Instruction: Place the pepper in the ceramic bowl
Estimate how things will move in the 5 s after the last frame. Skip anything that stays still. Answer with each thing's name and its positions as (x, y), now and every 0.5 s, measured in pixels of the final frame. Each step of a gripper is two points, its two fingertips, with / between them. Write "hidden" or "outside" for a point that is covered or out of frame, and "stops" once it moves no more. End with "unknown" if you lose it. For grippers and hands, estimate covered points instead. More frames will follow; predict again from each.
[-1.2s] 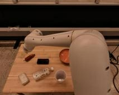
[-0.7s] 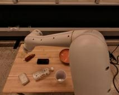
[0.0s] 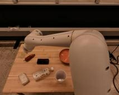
dark red pepper: (30, 58) (30, 58) (30, 58) (30, 58) (30, 58) (30, 58) (30, 58) (30, 58) (29, 58) (31, 55) (34, 52)
robot's right gripper: (21, 57)/(29, 47) (21, 57)/(29, 47) (21, 57)/(29, 47) (23, 56)/(28, 46) (28, 56)/(31, 46) (28, 58)/(29, 48) (27, 60)/(28, 51) (29, 61)/(30, 53) (31, 59)/(31, 56) (33, 54)/(33, 53) (36, 52)/(36, 51)

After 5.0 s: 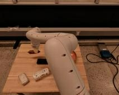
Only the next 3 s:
dark red pepper: (34, 52) (41, 50) (47, 49) (53, 50) (58, 52) (61, 52) (64, 53)
robot's right gripper: (36, 52)/(36, 51) (44, 51)/(44, 50) (51, 49)/(51, 49) (56, 50)/(56, 50) (60, 52)/(61, 51) (63, 54)/(65, 53) (63, 57)/(70, 52)

